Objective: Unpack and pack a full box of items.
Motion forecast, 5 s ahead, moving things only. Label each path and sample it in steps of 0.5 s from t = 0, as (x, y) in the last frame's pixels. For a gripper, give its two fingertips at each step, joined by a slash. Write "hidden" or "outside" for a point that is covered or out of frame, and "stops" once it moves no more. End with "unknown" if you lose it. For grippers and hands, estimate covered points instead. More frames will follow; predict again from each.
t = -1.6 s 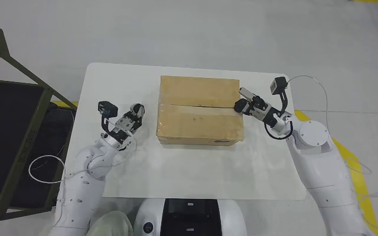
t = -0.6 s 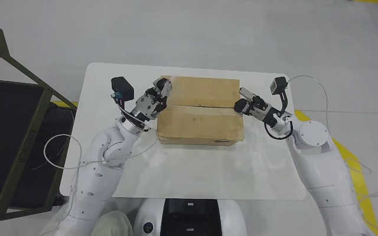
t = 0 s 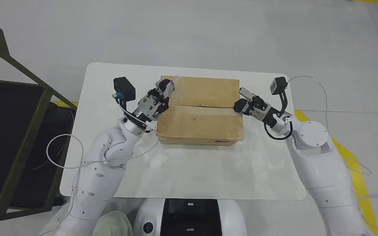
brown cardboard box: (200, 110) (200, 110) (200, 110) (205, 111) (209, 112) stops
clear tape strip: (173, 89) (181, 93) (188, 97) (197, 103) (201, 106) stops
robot's left gripper: (174, 82)/(174, 83) (185, 80)/(186, 81) (209, 84)/(209, 85) (222, 91)/(223, 92) (216, 78)/(240, 108) (212, 72)/(240, 109) (155, 72)/(187, 102) (119, 74)/(149, 97) (91, 71)/(120, 86) (82, 70)/(112, 83) (82, 70)/(112, 83)
robot's right gripper: (241, 88)/(236, 104) (258, 83)/(246, 99) (272, 84)/(257, 102) (277, 86)/(260, 104) (276, 88)/(259, 105) (274, 88)/(258, 105) (275, 83)/(260, 99) (255, 83)/(244, 98) (216, 91)/(215, 106) (208, 93)/(209, 108) (195, 86)/(197, 103)

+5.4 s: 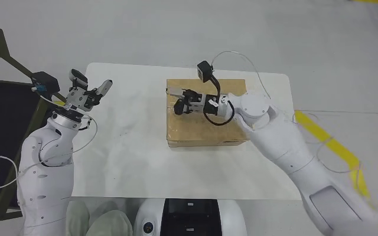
robot's right gripper: (167, 89)/(175, 107) (159, 93)/(168, 109) (159, 89)/(169, 108) (161, 89)/(171, 108) (168, 92)/(179, 110) (181, 91)/(193, 108) (193, 91)/(206, 109) (206, 89)/(220, 107) (219, 88)/(234, 107) (232, 86)/(246, 107) (239, 85)/(251, 107)

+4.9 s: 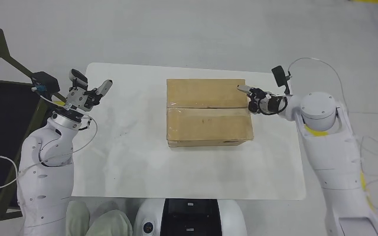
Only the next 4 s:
brown cardboard box: (209, 112) (209, 112) (204, 112) (201, 112) (197, 112) stops
clear tape strip: (207, 110) (207, 110) (203, 109) (200, 109) (197, 109) stops
robot's right gripper: (238, 85)/(250, 107) (241, 85)/(252, 108) (232, 87)/(243, 109) (228, 86)/(240, 108) (256, 77)/(262, 100) (269, 75)/(272, 98) stops

